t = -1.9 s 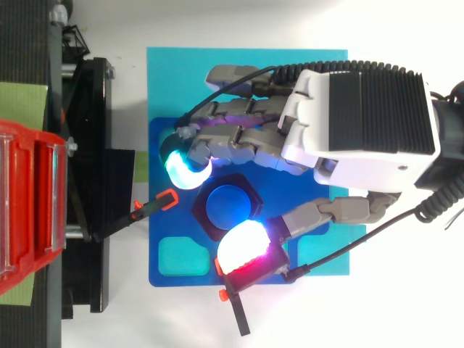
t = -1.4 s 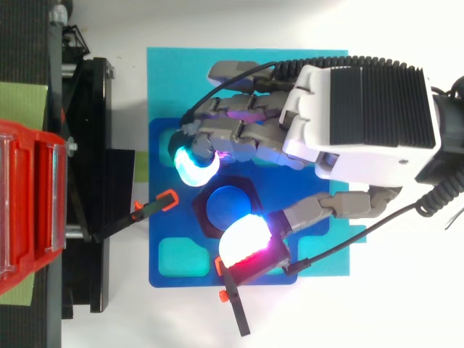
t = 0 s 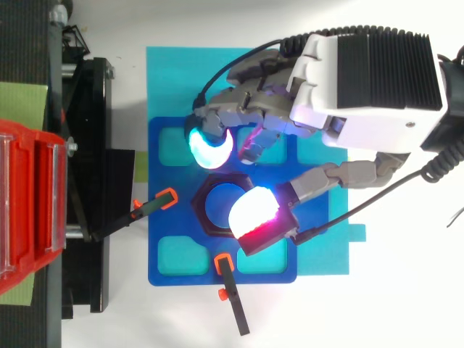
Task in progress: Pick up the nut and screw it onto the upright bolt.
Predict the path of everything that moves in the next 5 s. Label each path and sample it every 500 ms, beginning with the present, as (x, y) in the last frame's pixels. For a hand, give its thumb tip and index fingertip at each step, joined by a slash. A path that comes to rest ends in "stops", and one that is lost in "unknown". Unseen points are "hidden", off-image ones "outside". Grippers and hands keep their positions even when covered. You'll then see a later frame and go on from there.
robot hand with glowing fingertips: (242, 217)/(210, 157) (241, 215)/(190, 144) (236, 234)/(180, 162) (236, 241)/(190, 172) (239, 241)/(203, 173) (241, 231)/(210, 167) (242, 222)/(219, 162) (242, 219)/(205, 154) (239, 235)/(192, 163) (236, 251)/(179, 171) (238, 251)/(185, 174)

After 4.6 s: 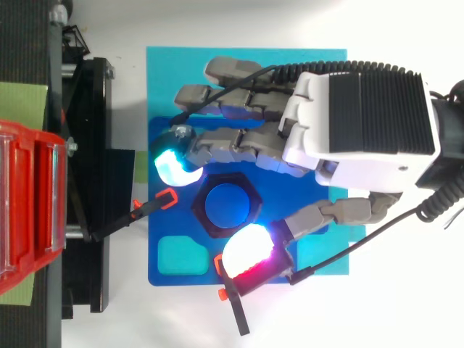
robot hand with glowing fingertips: (236, 254)/(176, 173) (238, 250)/(187, 174) (241, 243)/(195, 173) (245, 232)/(200, 168) (246, 230)/(204, 166) (247, 229)/(205, 166) (250, 227)/(208, 163) (252, 223)/(213, 158) (260, 228)/(203, 142) (289, 243)/(197, 126) outside

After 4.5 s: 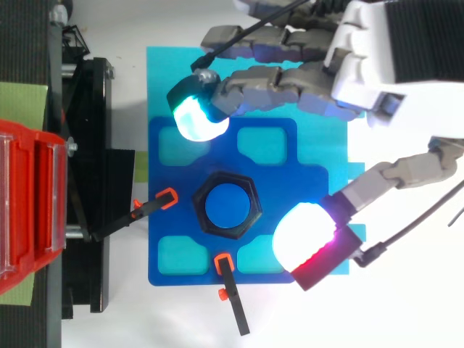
robot's hand: (253, 189) (302, 179) (453, 126) outside outside outside outside stops

